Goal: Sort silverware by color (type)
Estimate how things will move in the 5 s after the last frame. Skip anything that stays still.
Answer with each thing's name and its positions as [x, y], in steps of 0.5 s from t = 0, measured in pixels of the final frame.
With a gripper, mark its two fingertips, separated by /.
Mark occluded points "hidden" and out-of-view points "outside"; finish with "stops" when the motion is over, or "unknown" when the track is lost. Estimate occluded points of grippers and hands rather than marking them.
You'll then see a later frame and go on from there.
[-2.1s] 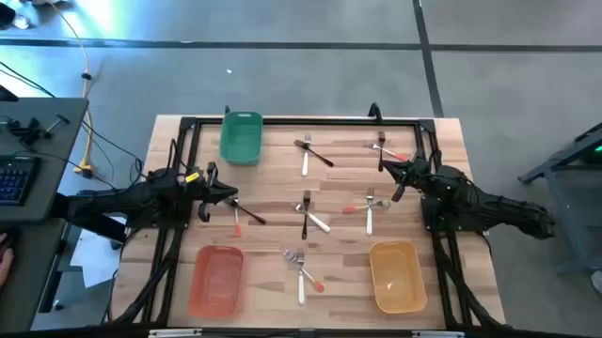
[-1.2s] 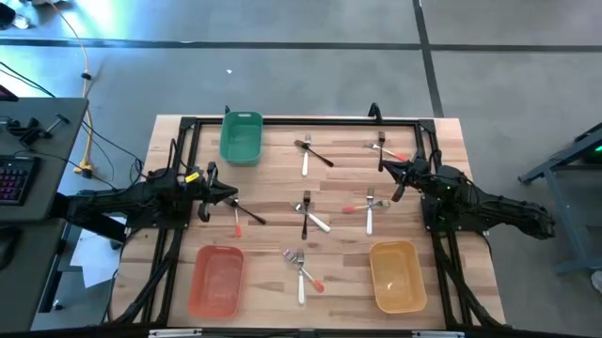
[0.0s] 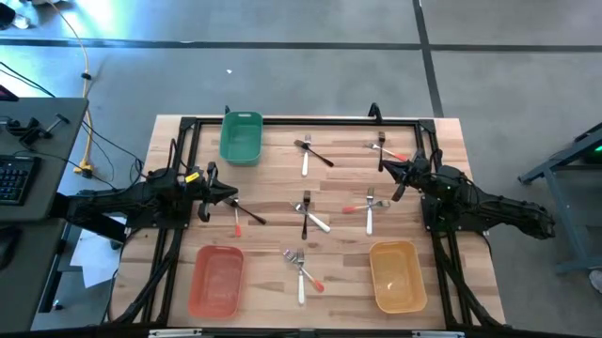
black fork: [313, 153] [313, 153] [313, 153] [313, 153] [313, 153] [313, 153] [313, 153] [313, 153] [314, 153] [316, 154] [323, 161]
robot's right gripper: [382, 162]/[382, 162] [390, 152]/[390, 152] [363, 144]/[363, 144] [324, 150]/[328, 146] [318, 157]/[321, 153] [320, 159]/[324, 156] [321, 159]/[325, 155] [322, 157]/[325, 154] [321, 161]/[325, 158] [328, 165]/[329, 164] [334, 169]/[334, 168]

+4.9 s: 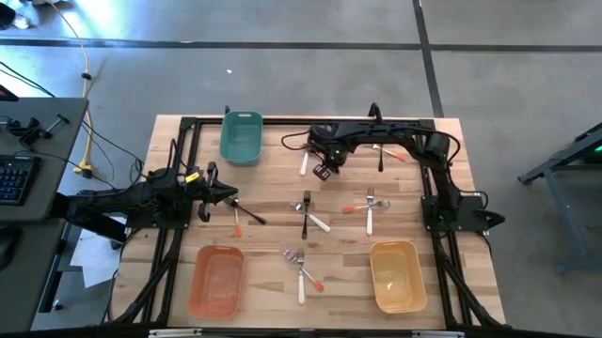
black fork: [322, 159] [328, 169] hidden [330, 170] [331, 172] [333, 179] [337, 185] [344, 216] [377, 282] [384, 283] [391, 284]
robot's right gripper: [332, 169]/[333, 168] [336, 178]/[337, 178] [325, 176]/[326, 174] [325, 170]/[328, 165] [324, 172]/[327, 169] [329, 176]/[329, 176] [334, 186]/[334, 186] [342, 217]/[342, 217] [372, 271]/[372, 271] [390, 273]/[390, 273] [391, 276]/[391, 276]

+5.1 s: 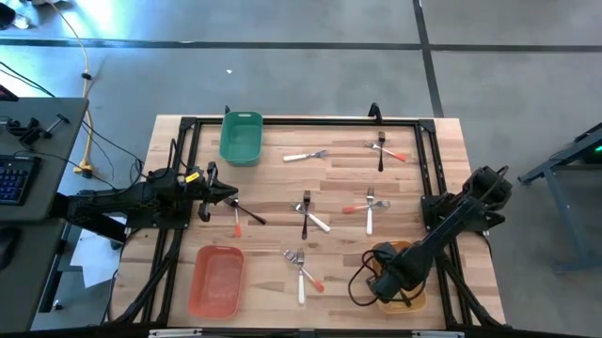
robot's left gripper: [238, 191]/[238, 191] [238, 191]/[238, 191] [238, 191]/[238, 191] [237, 189]/[237, 189] [243, 212]/[243, 212] [253, 224]/[253, 224] [257, 224]/[257, 224] [260, 216]/[260, 216] stops
robot's right gripper: [392, 277]/[393, 276] [385, 281]/[388, 277] [321, 267]/[321, 267] [305, 216]/[305, 216] [304, 191]/[304, 191] [298, 193]/[298, 193] [314, 215]/[317, 211] [313, 221]/[316, 215] [312, 221]/[314, 217] [312, 220]/[313, 219] [304, 216]/[305, 216]

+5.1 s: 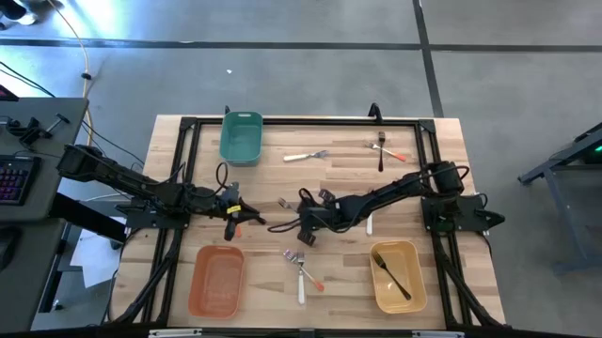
white-handled fork: [298, 213] [288, 201] [276, 202] [270, 210] [270, 212] [269, 211] [263, 205] [254, 194] [242, 151] [236, 140] [236, 140]
robot's left gripper: [260, 214]/[260, 217] [262, 210]/[262, 217] [264, 201]/[263, 210] [260, 200]/[257, 210] [259, 199]/[256, 209] [267, 202]/[265, 212] [268, 206]/[268, 207] [266, 192]/[265, 194] [250, 146]/[250, 147] [238, 130]/[239, 130] [241, 126]/[242, 126]
robot's right gripper: [303, 215]/[303, 214] [292, 204]/[292, 203] [274, 202]/[274, 202] [267, 212]/[267, 212] [266, 212]/[266, 211] [266, 210]/[266, 209] [265, 210]/[266, 209] [270, 211]/[274, 201] [278, 204]/[280, 199] [280, 202]/[280, 202] [280, 199]/[280, 199]

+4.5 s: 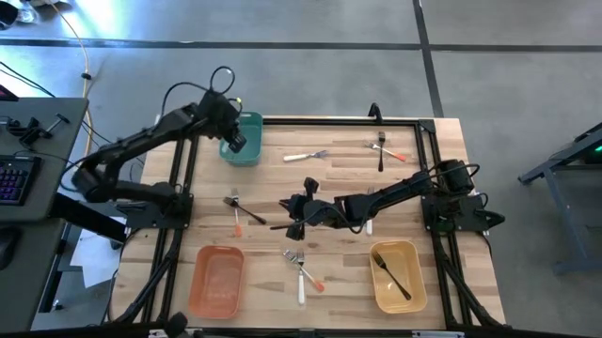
robot's left gripper: [238, 129]/[239, 130] [241, 126]/[242, 127] [239, 128]/[242, 131] [242, 127]/[243, 127] [247, 151]/[247, 151] [246, 189]/[246, 189] [247, 195]/[247, 195] stops
robot's right gripper: [280, 202]/[280, 202] [280, 199]/[280, 199] [281, 199]/[281, 199] [282, 200]/[282, 200] [284, 201]/[284, 201] [285, 209]/[285, 209] [323, 207]/[323, 206] [365, 205]/[369, 198] [374, 206]/[376, 199] [376, 208]/[378, 199] [377, 207]/[378, 207]

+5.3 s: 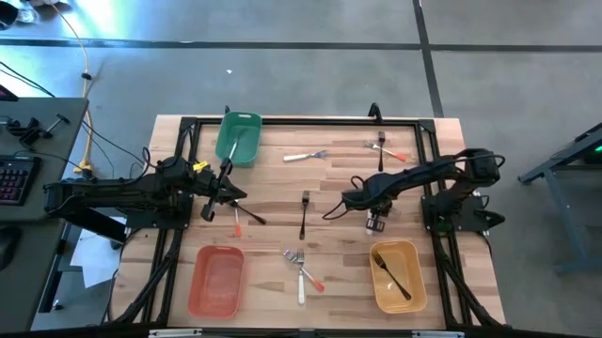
robot's left gripper: [247, 196]/[247, 196] [247, 196]/[247, 196] [250, 197]/[249, 197] [263, 206]/[263, 206] [268, 207]/[268, 207] stops
robot's right gripper: [383, 208]/[383, 208] [366, 204]/[366, 204] [341, 210]/[341, 210] [347, 215]/[347, 214] [376, 209]/[379, 203] [370, 206]/[373, 199] [370, 199]/[372, 193] [370, 199]/[372, 193] [370, 200]/[372, 196] stops

